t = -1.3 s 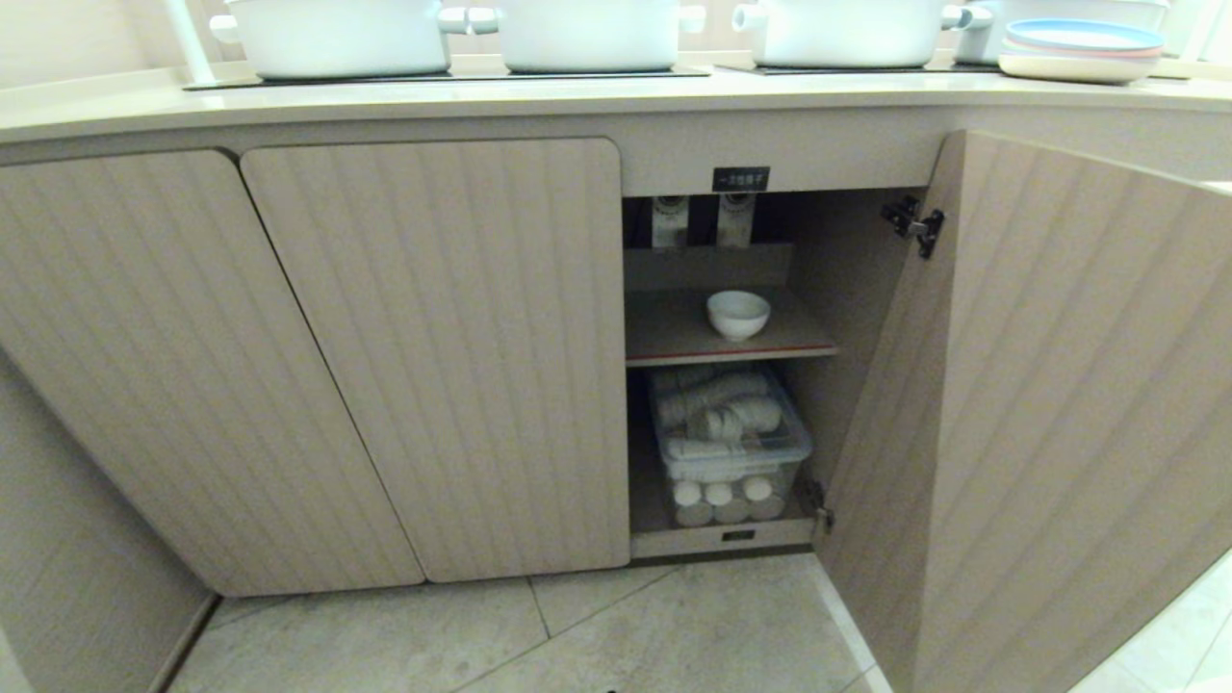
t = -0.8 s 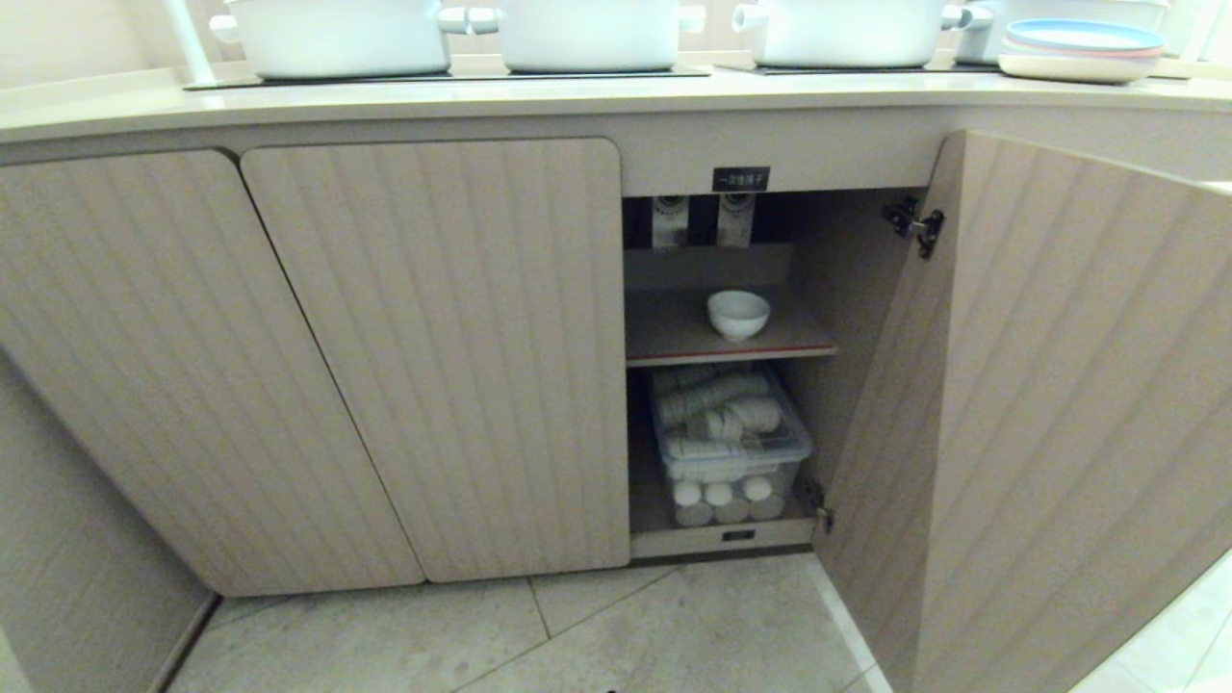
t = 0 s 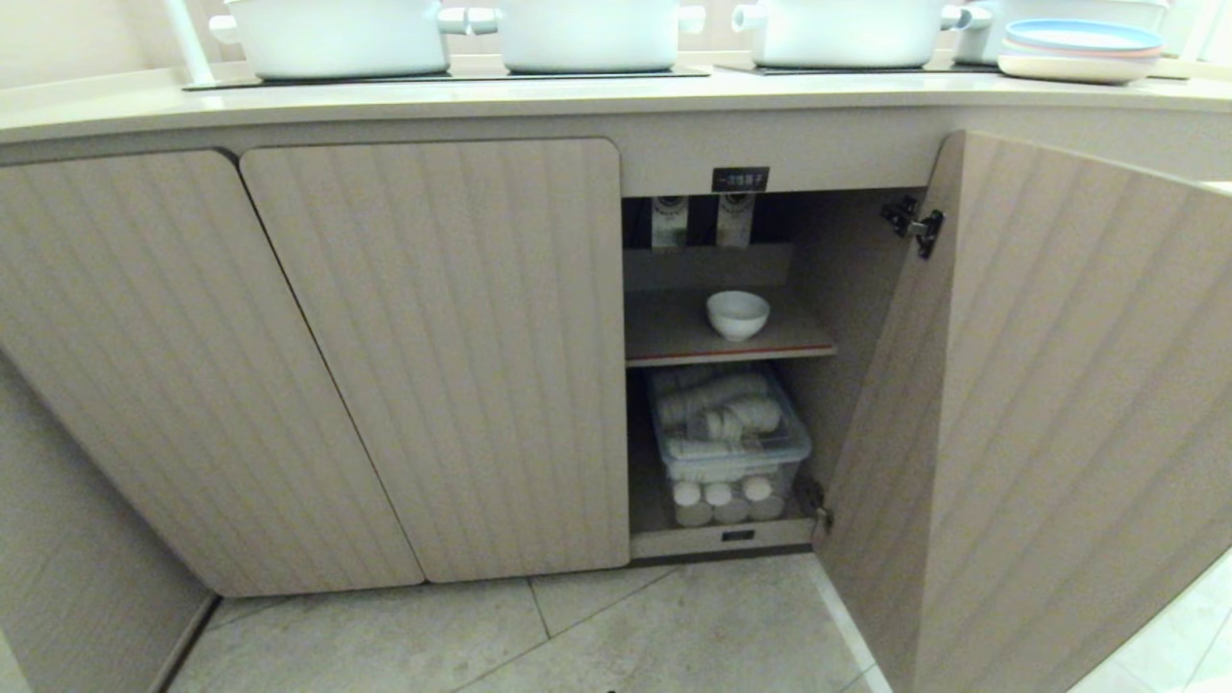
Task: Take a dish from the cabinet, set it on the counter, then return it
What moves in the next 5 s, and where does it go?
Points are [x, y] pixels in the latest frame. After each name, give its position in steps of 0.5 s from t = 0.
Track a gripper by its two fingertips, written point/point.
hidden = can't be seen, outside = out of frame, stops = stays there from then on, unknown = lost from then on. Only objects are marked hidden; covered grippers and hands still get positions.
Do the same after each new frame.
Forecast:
small white bowl: [737, 314] [758, 315] [779, 317] [795, 318] [796, 320] [807, 334] [817, 349] [827, 364] [834, 373] stops

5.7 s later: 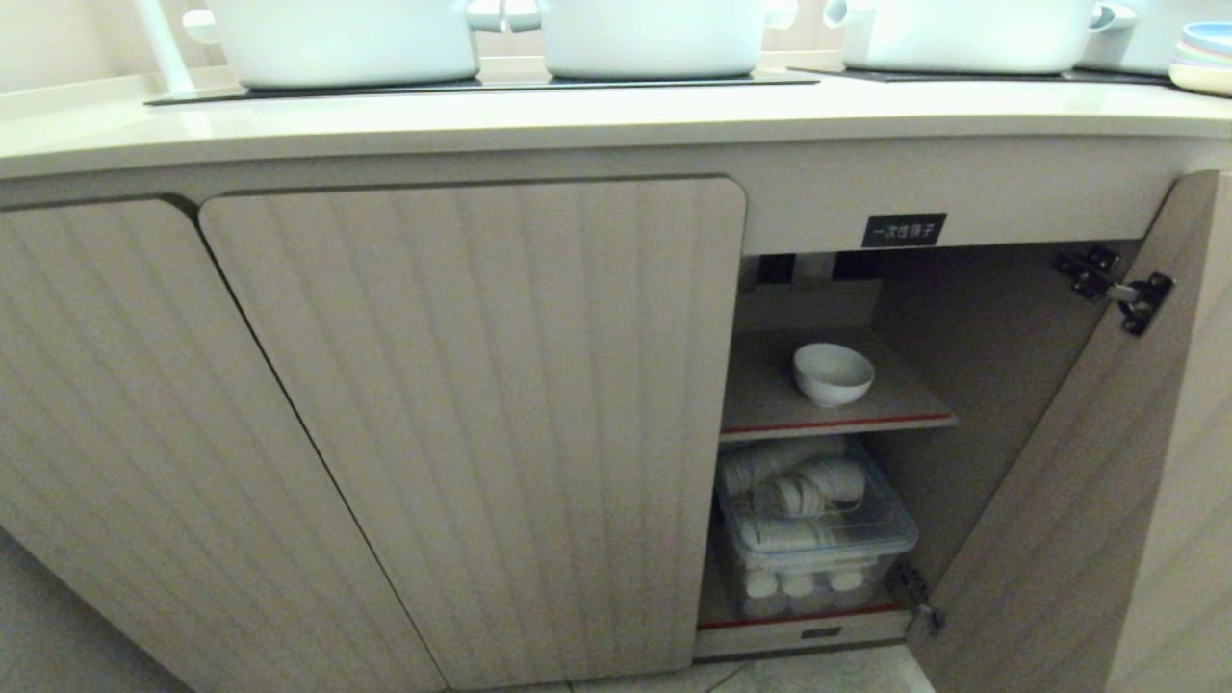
robot's right gripper: outside outside outside outside [1164, 601]/[1168, 600] [1064, 533]/[1067, 532] [998, 494]/[1001, 494] [946, 424]/[949, 423] [928, 388]/[930, 388] [902, 357]/[905, 356] [898, 337]/[901, 337]

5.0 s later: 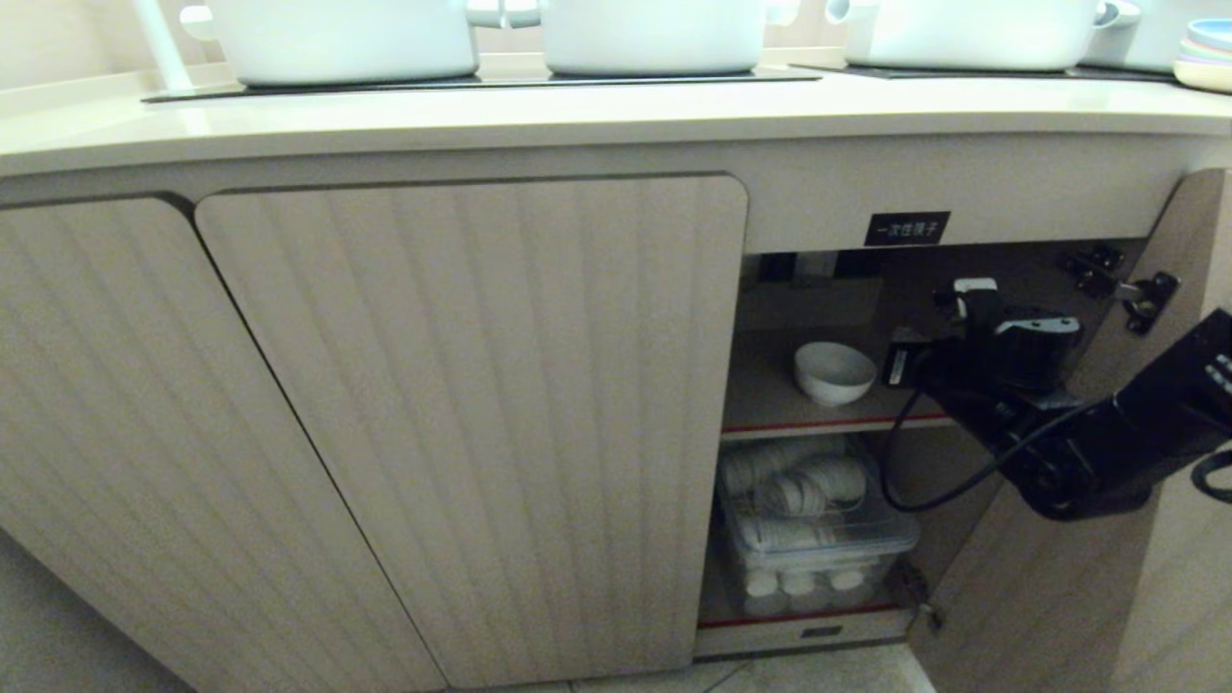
robot's right gripper: [898, 337]/[901, 337] [894, 322]/[898, 322] [895, 328]/[898, 328] [897, 328]/[900, 328] [883, 326]/[920, 327] [873, 323]/[935, 326] [869, 322]/[940, 325] [862, 318]/[937, 321] [851, 333]/[924, 335] [842, 334]/[913, 335] [837, 338]/[906, 339]

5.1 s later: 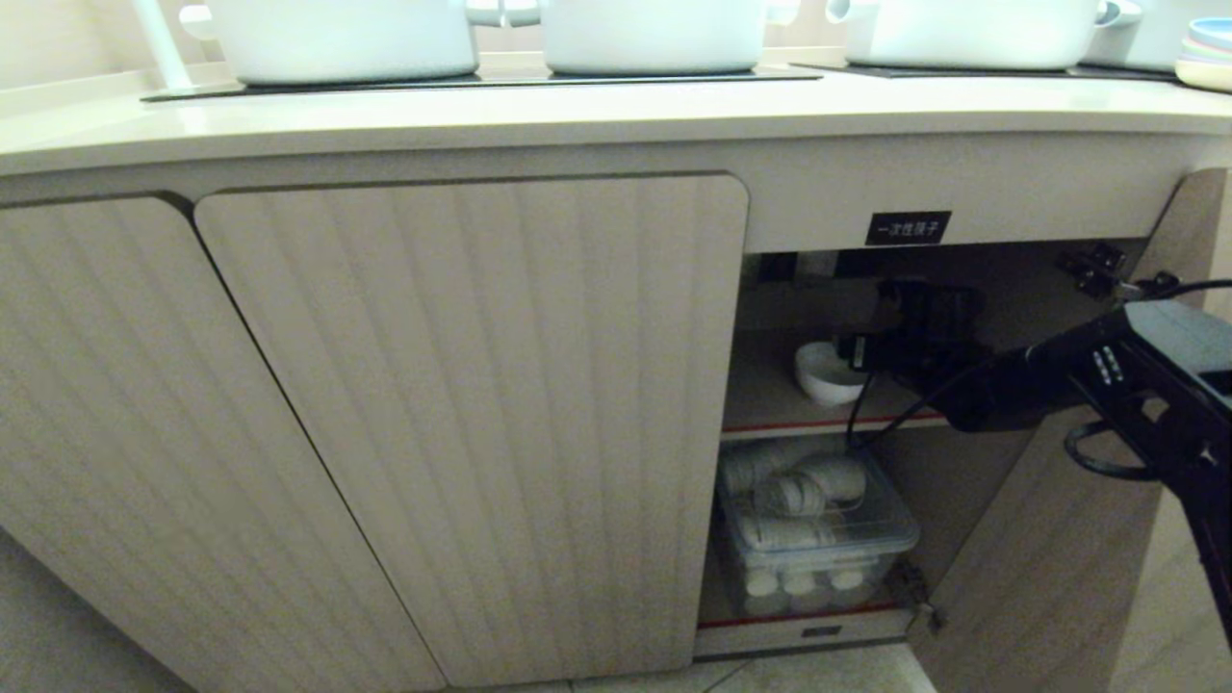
robot's right gripper: [836, 340]/[905, 340] [832, 347]/[899, 346] [830, 351]/[897, 350] [824, 351]/[891, 348] [823, 359]/[889, 356] [821, 364]/[886, 361] [821, 369]/[885, 366] [820, 373]/[885, 369] stops

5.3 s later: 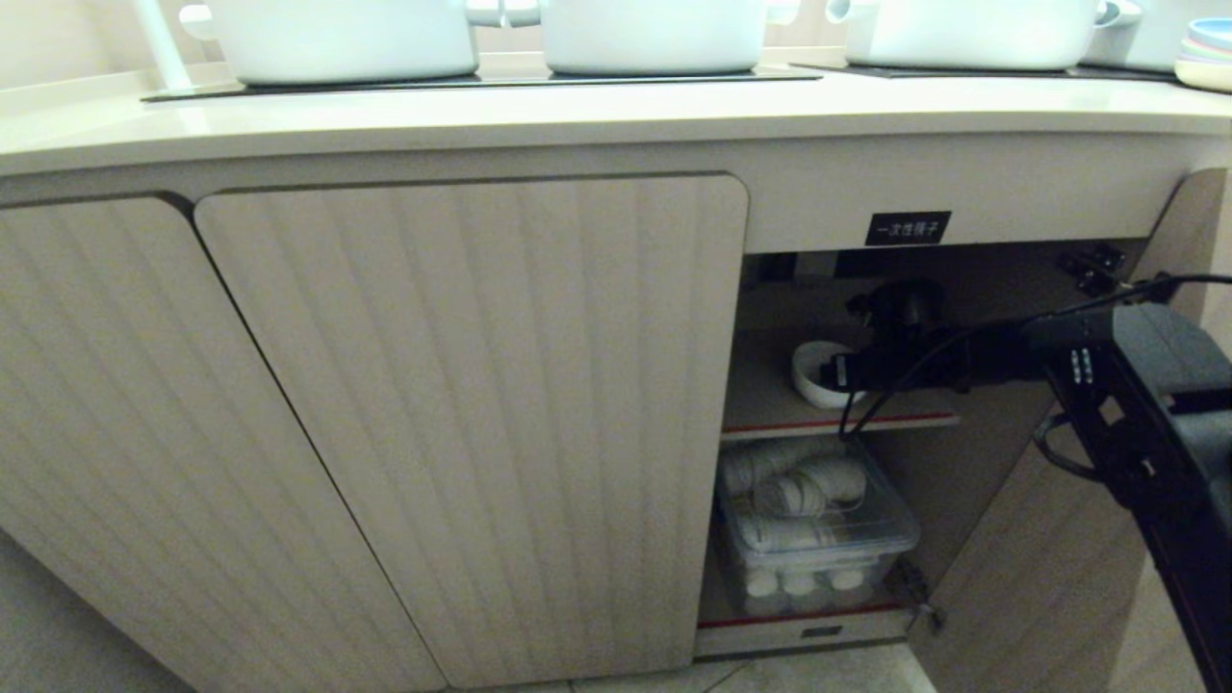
small white bowl: [832, 373] [830, 373] [828, 373] [821, 371] [814, 368] [814, 368] [820, 375] [828, 383] [836, 391] [850, 407] [867, 427]
robot's right gripper: [814, 378]/[877, 375] [814, 377]/[877, 373] [813, 371]/[873, 367] [838, 369]/[848, 369] [840, 368]/[846, 367] [841, 365]/[848, 365] [849, 372]/[854, 372] [856, 380]/[862, 380] [865, 390]/[871, 391] [873, 392]/[879, 393] [889, 411]/[896, 411]

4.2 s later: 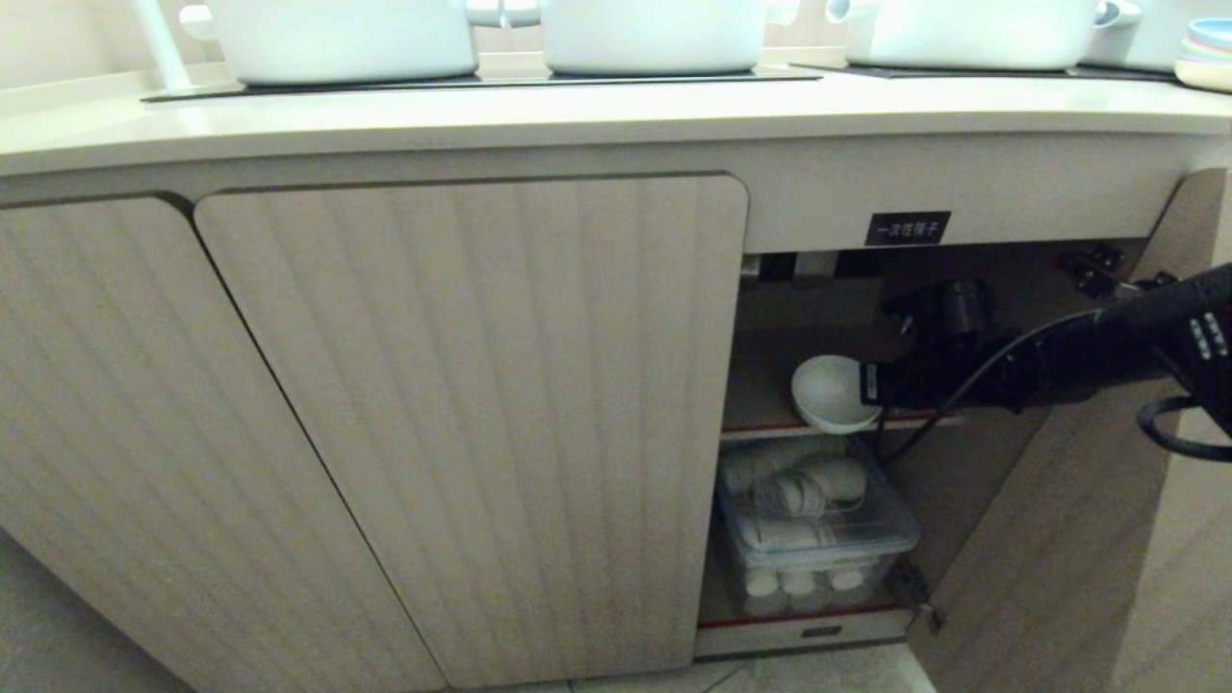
small white bowl: [839, 395] [857, 415] [874, 434] [892, 461] [923, 516] [983, 599] [1026, 666] [1033, 676] [1026, 682] [1029, 689] [1036, 691]
robot's right gripper: [868, 391]/[874, 392] [879, 399]/[885, 400] [898, 421]/[905, 421] [928, 457]/[934, 457] [958, 502]/[966, 502] [1019, 579]/[1028, 578] [1067, 652]/[1076, 650] [1072, 663]/[1081, 660] [1064, 666]/[1071, 663] [1066, 682]/[1074, 679] outside

